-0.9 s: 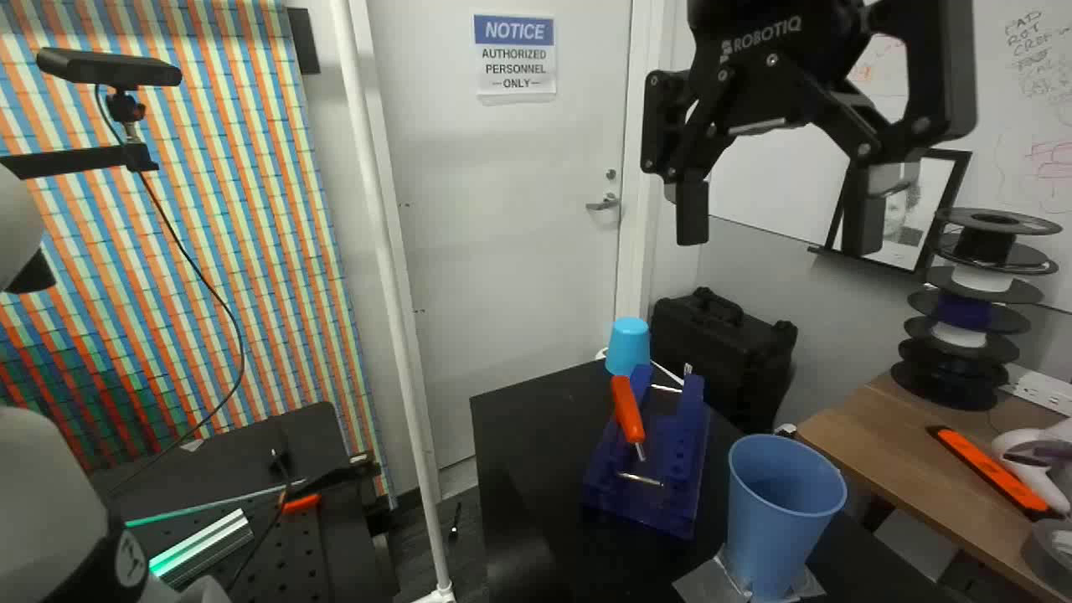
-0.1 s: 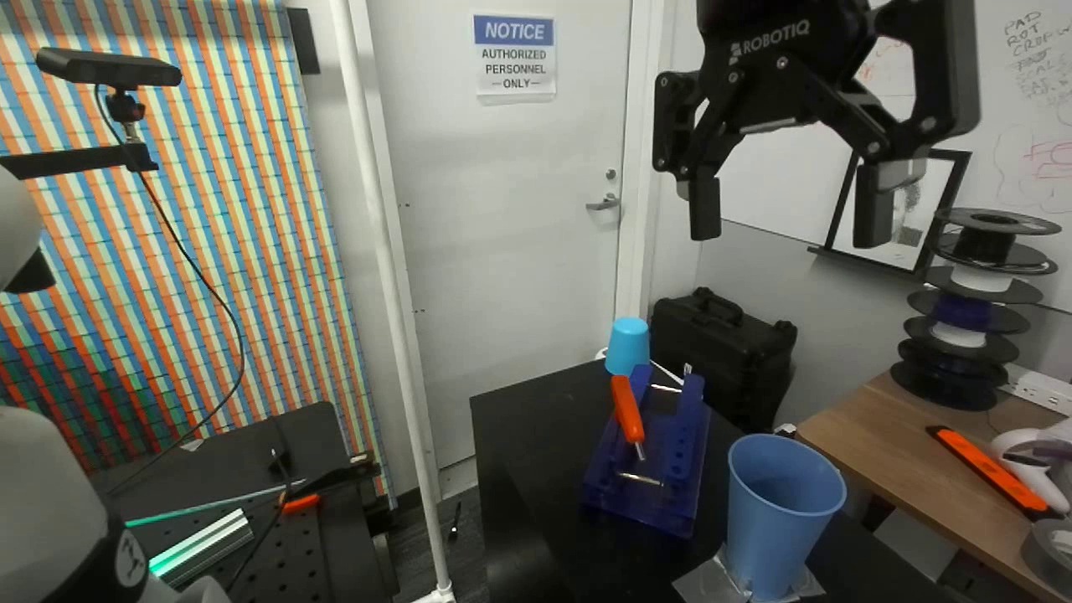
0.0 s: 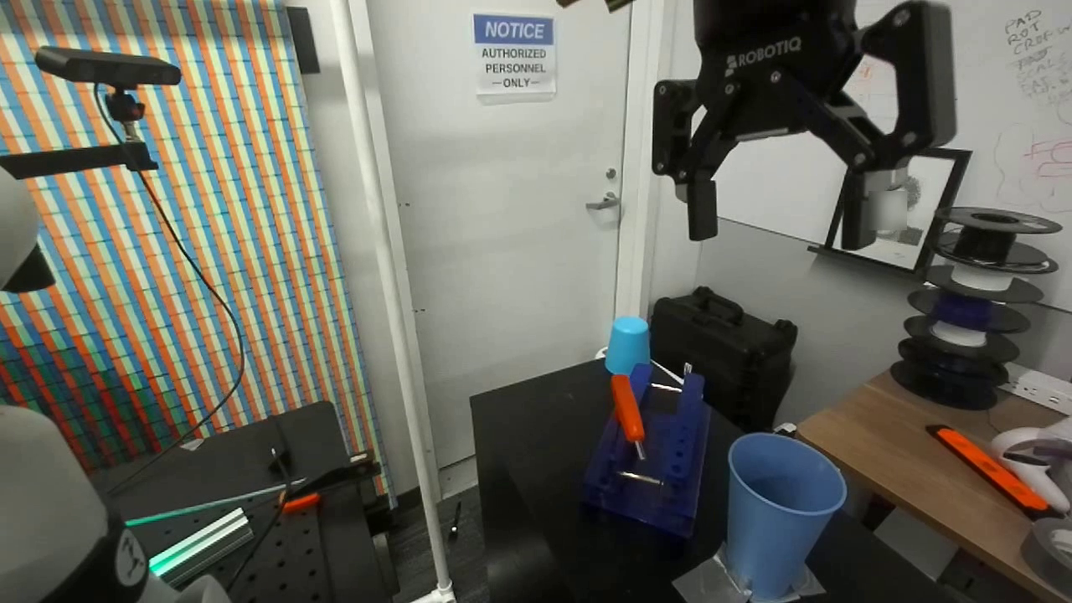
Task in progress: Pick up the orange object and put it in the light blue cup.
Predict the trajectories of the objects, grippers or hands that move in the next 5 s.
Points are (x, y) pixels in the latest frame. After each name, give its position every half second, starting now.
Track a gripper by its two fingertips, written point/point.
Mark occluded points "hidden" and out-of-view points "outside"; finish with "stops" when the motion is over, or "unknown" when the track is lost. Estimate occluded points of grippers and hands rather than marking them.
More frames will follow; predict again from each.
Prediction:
orange T-handle hex key: (628, 422) (628, 422) (628, 422) (628, 422) (628, 422) (624, 420) (615, 416) (625, 388) (641, 332) (739, 286) (745, 358)
gripper: (861, 249)/(711, 244) (688, 286)/(606, 265) (614, 335)/(535, 311) (629, 377)/(541, 372) (647, 375)/(559, 380) (624, 406)/(571, 408) (614, 424)/(594, 424) (634, 403)/(614, 402) (653, 335)/(631, 334) (758, 284)/(729, 285) (761, 363)/(733, 359)

